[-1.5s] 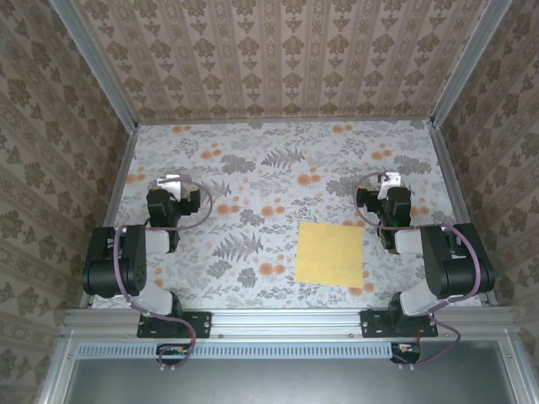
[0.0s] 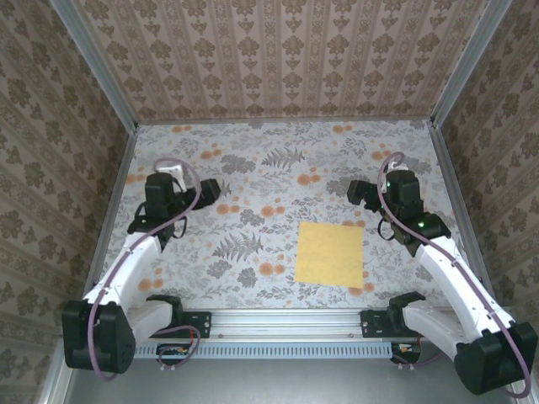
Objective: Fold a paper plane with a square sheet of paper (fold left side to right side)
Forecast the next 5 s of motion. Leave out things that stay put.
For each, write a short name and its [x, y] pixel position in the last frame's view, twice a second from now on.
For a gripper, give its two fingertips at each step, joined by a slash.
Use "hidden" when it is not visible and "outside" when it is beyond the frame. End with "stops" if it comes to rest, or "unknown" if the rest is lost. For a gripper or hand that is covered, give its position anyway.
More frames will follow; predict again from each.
yellow square paper: [329, 253] [324, 250] [319, 246] [310, 238] [294, 223] [288, 217] [288, 217] [288, 216] [285, 215] [284, 212] [292, 193]
robot's left gripper: [189, 190]/[214, 184] [210, 211]/[234, 207] [207, 212]/[232, 208] [204, 211]/[230, 207] [217, 212]/[237, 207] [252, 223]/[263, 219] [263, 232]/[272, 229] [265, 232]/[272, 229] [265, 231]/[272, 229] [255, 220]/[267, 215] [229, 188]/[242, 183]
robot's right gripper: [355, 185]/[386, 192] [325, 242]/[356, 244] [317, 257]/[347, 255] [294, 239]/[323, 235] [278, 221]/[305, 217] [294, 198]/[322, 197] [292, 199]/[319, 197] [291, 201]/[317, 199] [283, 216]/[306, 212] [286, 219]/[295, 218] [289, 193]/[295, 192]

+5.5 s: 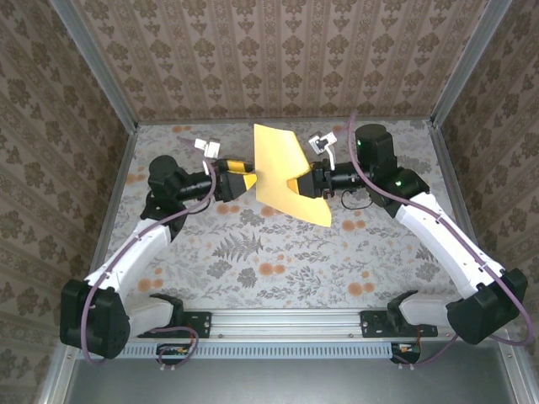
yellow square paper: [286, 176] [282, 181] [289, 195] [284, 227] [285, 229] [293, 228] [294, 226] [294, 226] [295, 226] stops
robot's left gripper: [251, 167]/[255, 177] [264, 176]/[264, 177] [266, 194]/[266, 194] [264, 223]/[264, 223] [261, 226]/[264, 224] [278, 218]/[286, 214] [283, 223]/[291, 219] [284, 223]/[291, 220] [282, 223]/[289, 220] [273, 224]/[285, 220] [277, 226]/[288, 223]
robot's right gripper: [288, 184]/[290, 180] [289, 185]/[294, 178] [310, 190]/[331, 183] [307, 211]/[314, 211] [306, 228]/[308, 228] [305, 227]/[307, 227] [299, 216]/[308, 218] [295, 215]/[305, 219] [296, 221]/[297, 221] [303, 219]/[304, 219] [309, 225]/[310, 225]

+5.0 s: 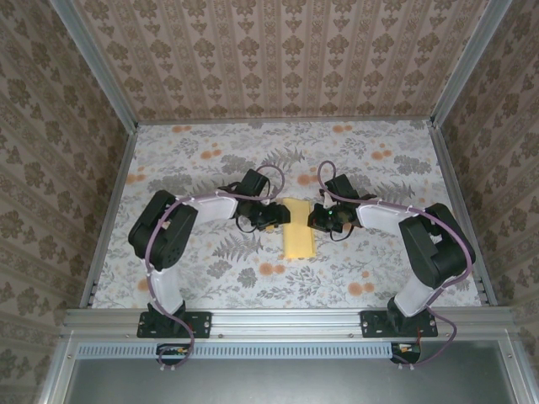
robot's left gripper: [277, 226]/[288, 223] [279, 226]/[290, 223] [279, 226]/[291, 224] [279, 227]/[292, 224] [279, 227]/[293, 224] [279, 227]/[293, 224] [279, 227]/[293, 224] [279, 226]/[294, 224] [295, 217]/[300, 216] [296, 230]/[298, 230] [289, 234]/[290, 233]
robot's right gripper: [309, 225]/[310, 225] [314, 217]/[323, 219] [327, 208]/[339, 212] [328, 211]/[340, 215] [326, 213]/[338, 216] [312, 231]/[314, 231] stops

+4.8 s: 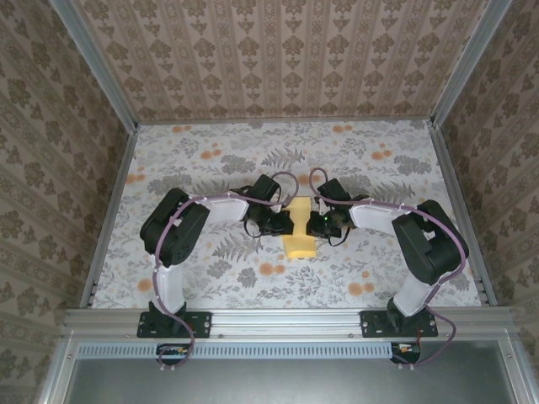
robot's left gripper: [290, 234]/[291, 234] [280, 232]/[281, 231] [291, 225]/[292, 225] [292, 234]/[294, 233] [292, 234]/[293, 234] [292, 234]/[293, 233] [292, 234]/[294, 234] [289, 238]/[291, 238] [286, 249]/[288, 249] [284, 258]/[286, 259] [283, 240]/[286, 240]
robot's right gripper: [309, 233]/[311, 234] [310, 233]/[311, 234] [309, 233]/[311, 234] [309, 234]/[310, 234] [305, 217]/[306, 217] [294, 211]/[295, 212] stops

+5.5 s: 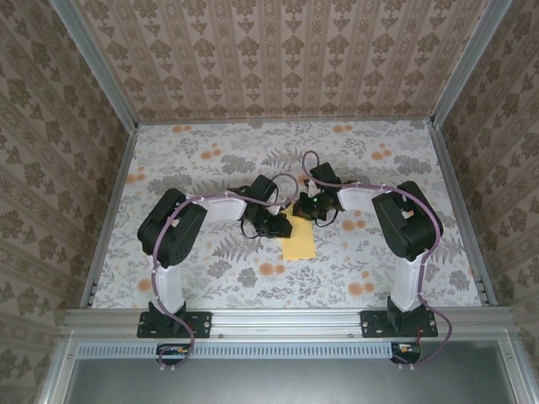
robot's left gripper: [287, 237]/[290, 237] [289, 237]/[292, 237] [290, 237]/[293, 237] [289, 237]/[293, 237] [290, 231]/[294, 230] [287, 228]/[289, 228] [285, 225]/[287, 225] [284, 213]/[286, 213] [283, 203]/[285, 202] [280, 193]/[283, 192] [270, 191]/[274, 190]
robot's right gripper: [294, 215]/[295, 215] [292, 213]/[297, 215] [307, 231]/[310, 231] [309, 250]/[311, 250] [309, 250]/[311, 250] [309, 250]/[311, 250] [309, 250]/[311, 250] [308, 248]/[310, 249] [307, 247]/[309, 247] [307, 247]/[309, 247] [302, 232]/[313, 235]

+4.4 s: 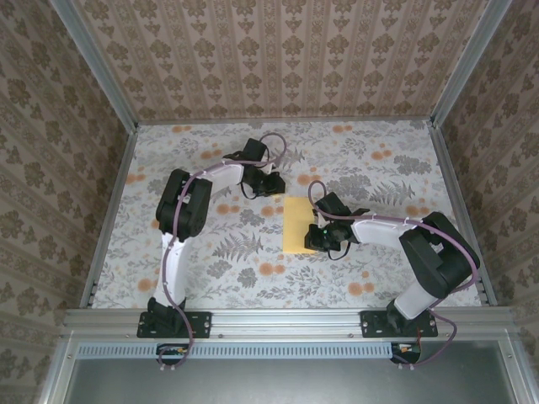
robot's left gripper: [280, 193]/[283, 192] [268, 189]/[271, 188] [285, 207]/[289, 206] [286, 211]/[289, 211] [286, 211]/[289, 211] [286, 211]/[290, 211] [275, 196]/[285, 196] [275, 222]/[290, 231] [297, 234]/[313, 256] [298, 232]/[311, 255] [302, 240]/[305, 245]
robot's right gripper: [307, 247]/[309, 247] [303, 242]/[309, 244] [307, 216]/[331, 222] [312, 232]/[329, 238] [304, 241]/[317, 247] [300, 237]/[311, 242] [296, 225]/[306, 230] [295, 215]/[305, 221] stops

